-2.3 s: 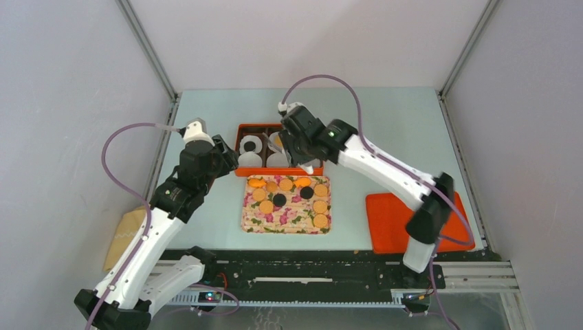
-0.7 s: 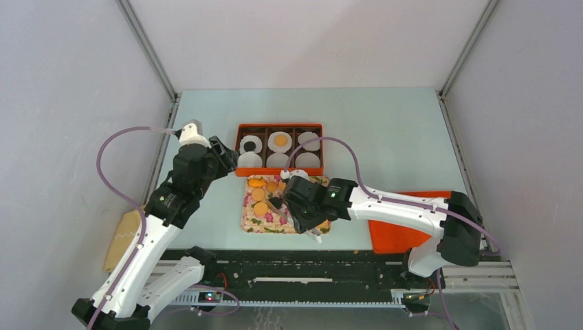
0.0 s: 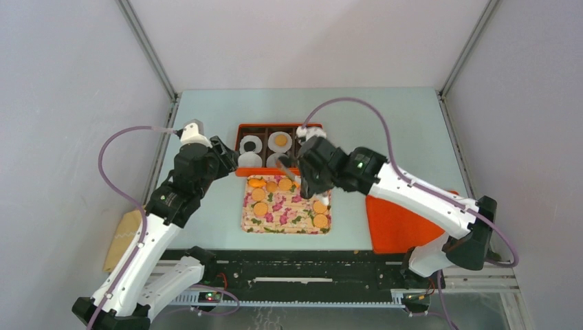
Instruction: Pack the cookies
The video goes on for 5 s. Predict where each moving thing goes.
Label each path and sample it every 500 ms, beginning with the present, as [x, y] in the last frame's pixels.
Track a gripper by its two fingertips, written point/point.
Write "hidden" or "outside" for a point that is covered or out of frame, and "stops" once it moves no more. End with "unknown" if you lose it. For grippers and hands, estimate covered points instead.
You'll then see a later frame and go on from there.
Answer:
metal tongs: [302, 181] [313, 149] [314, 149] [313, 155] [300, 214] [291, 231] [282, 222] [278, 203] [272, 159] [263, 167] [261, 167]
round black cookie: [285, 161] [304, 135] [309, 141] [310, 141] [310, 141] [310, 141] [310, 141] [310, 141] hidden hidden hidden
round golden cookie: [261, 209] [261, 209] [261, 209] [261, 209] [261, 209] [261, 209] [261, 209] [260, 192] [256, 147] [248, 160] [250, 164]
right gripper: [305, 191]/[312, 185] [314, 156]/[321, 152] [314, 155]/[322, 150] [313, 163]/[323, 157] [305, 226]/[314, 218] [295, 242]/[303, 233] [285, 232]/[292, 224] [282, 213]/[288, 206] [276, 169]/[282, 162] [267, 172]/[271, 166] [265, 175]/[271, 165]

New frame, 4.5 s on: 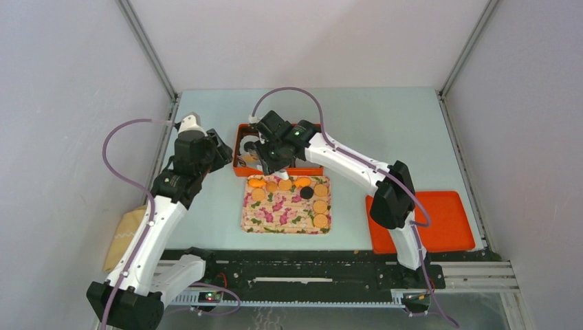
metal tongs: [263, 167] [261, 167] [274, 170] [280, 193] [280, 208] [276, 206] [286, 185] [301, 161] [295, 167] [293, 168] [300, 170]
round golden cookie: [259, 194] [259, 194] [259, 194] [258, 193] [258, 192] [255, 191] [270, 172] [288, 148] [283, 156] [281, 160] [281, 161]
right gripper: [267, 172]/[271, 166] [265, 175]/[271, 165] [281, 183]/[289, 172] [287, 206]/[296, 195] [284, 219]/[293, 209] [280, 214]/[287, 208] [290, 194]/[297, 188] [304, 170]/[311, 163] [298, 175]/[305, 169] [298, 178]/[305, 171] [305, 183]/[315, 175]

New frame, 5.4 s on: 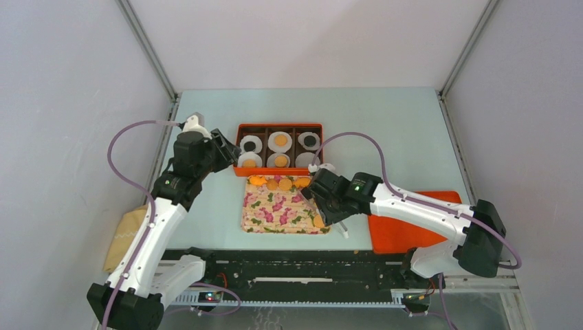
metal tongs: [324, 211] [324, 211] [326, 172] [323, 186] [324, 208] [326, 212] [326, 212] [324, 216] [315, 220] [314, 194] [327, 168]
round black cookie: [307, 192] [308, 193] [308, 196] [308, 196] [308, 196] [309, 195] [310, 194] [308, 194] [297, 198] [297, 177] [314, 152]
right gripper: [326, 222]/[336, 216] [326, 221]/[335, 215] [329, 187]/[340, 181] [326, 199]/[337, 193] [324, 220]/[335, 213] [326, 223]/[336, 217] [328, 223]/[336, 217] [325, 226]/[334, 220] [317, 232]/[326, 227] [316, 206]/[325, 201] [328, 178]/[336, 172]

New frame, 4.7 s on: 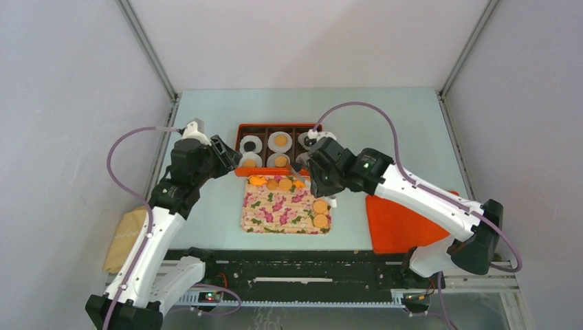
metal tongs: [313, 182] [324, 169] [320, 171] [335, 156] [358, 135] [375, 134] [377, 140] [370, 143] stops
round black cookie: [297, 167] [312, 155] [309, 161] stops
left gripper: [239, 164]/[242, 155] [240, 165]/[244, 157] [240, 165]/[244, 157] [242, 164]/[246, 157] [244, 164]/[248, 157] [247, 163]/[250, 156] [248, 162]/[251, 156] [248, 161]/[251, 155] [249, 160]/[252, 154] [250, 160]/[254, 154] [263, 160]/[266, 154]
right gripper: [316, 194]/[325, 189] [325, 178]/[333, 173] [321, 179]/[329, 173] [336, 168]/[345, 163] [355, 149]/[365, 148] [369, 147]/[379, 148] [369, 154]/[387, 154] [360, 156]/[387, 153] [355, 184]/[382, 182] [354, 222]/[371, 219] [358, 227]/[366, 225]

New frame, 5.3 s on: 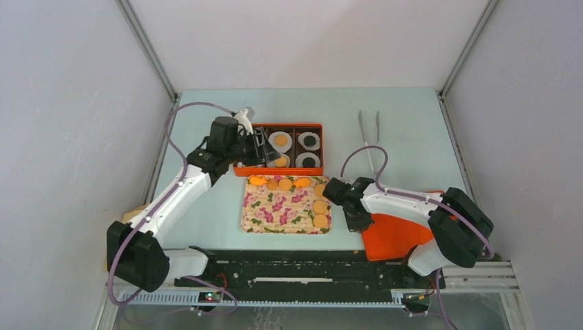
orange box lid: [409, 225] [380, 209] [353, 204] [350, 206] [348, 206] [342, 188] [340, 185] [338, 171] [338, 152] [342, 117] [283, 129]
left gripper: [276, 160]/[280, 155] [297, 165]/[299, 159] [319, 190]/[322, 185] [321, 200]/[325, 198] [319, 201]/[323, 199] [321, 187]/[324, 184] [319, 184]/[322, 182] [314, 166]/[317, 163] [293, 96]/[297, 91] [260, 122]/[267, 113] [231, 139]/[235, 127]
right gripper: [358, 231]/[365, 228] [338, 232]/[343, 229] [320, 237]/[326, 233] [315, 238]/[320, 235] [314, 238]/[319, 234] [317, 226]/[321, 221] [316, 226]/[319, 221] [319, 215]/[323, 209] [323, 185]/[328, 181] [346, 133]/[351, 131] [319, 130]/[320, 127]

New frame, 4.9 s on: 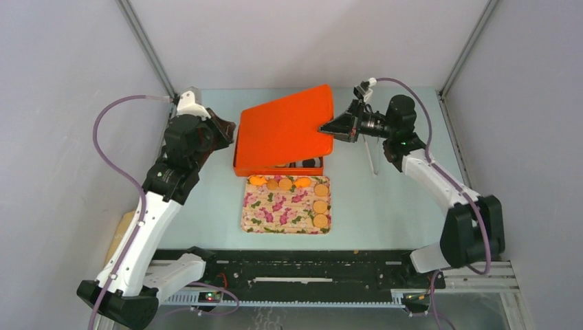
orange box lid: [284, 128] [277, 137] [274, 136] [269, 134] [267, 136] [273, 138] [279, 139] [285, 141] stops
left gripper: [230, 139]/[234, 126] [235, 145]/[238, 138] [241, 148]/[244, 143] [243, 148]/[246, 144] [245, 149]/[248, 145] [249, 155]/[251, 150] [254, 159]/[257, 155] [262, 158]/[265, 154] [269, 155]/[272, 151] [270, 154]/[273, 150] [240, 159]/[243, 155]
right gripper: [320, 129]/[322, 127] [311, 134]/[313, 131] [308, 133]/[310, 131] [301, 130]/[303, 128] [297, 134]/[299, 131] [305, 136]/[307, 133] [311, 137]/[313, 135] [320, 143]/[320, 139] [330, 149]/[328, 139] [344, 149]/[340, 142] [342, 146]/[339, 143]

